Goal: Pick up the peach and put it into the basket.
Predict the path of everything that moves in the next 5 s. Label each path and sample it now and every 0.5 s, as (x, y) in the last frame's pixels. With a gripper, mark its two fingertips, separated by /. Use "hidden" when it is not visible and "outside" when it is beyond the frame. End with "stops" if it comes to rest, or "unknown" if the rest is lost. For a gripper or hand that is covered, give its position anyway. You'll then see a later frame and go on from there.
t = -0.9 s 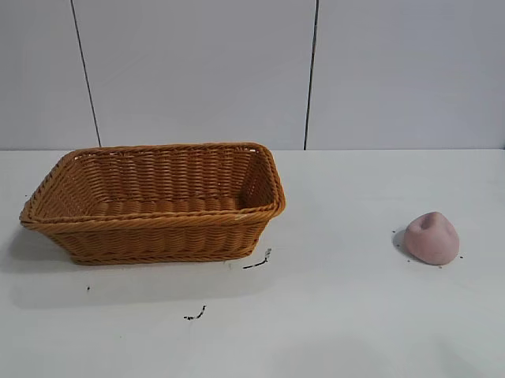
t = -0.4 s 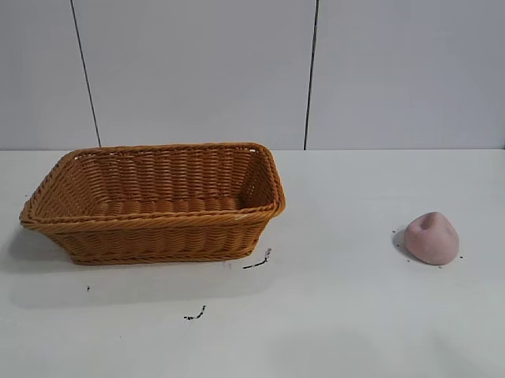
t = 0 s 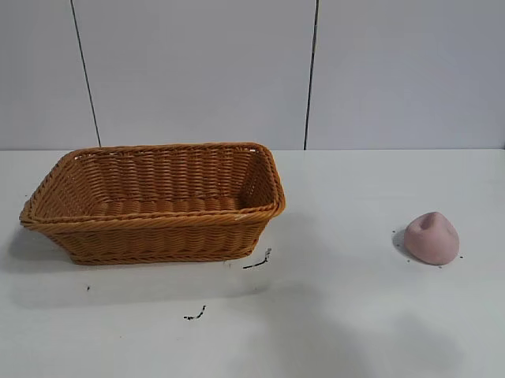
pink peach: (432, 238) (432, 238) (432, 237) (433, 236) (428, 197) (365, 71) (295, 89) (223, 162) (181, 209) stops
black gripper: outside (416, 182)/(496, 188) (420, 197)/(484, 199) (427, 225)/(463, 218) (425, 195)/(449, 183) (362, 68)/(387, 54) (289, 86)/(316, 72) (212, 161)/(241, 147) (155, 173)/(206, 155) (195, 79)/(262, 67) (353, 62)/(418, 57)

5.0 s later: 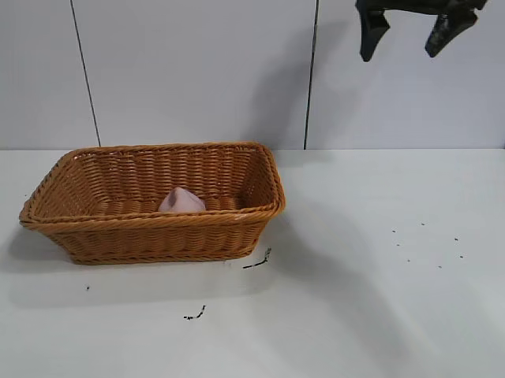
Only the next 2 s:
black gripper: (366, 61)/(432, 57) (400, 39)/(473, 37) outside outside outside

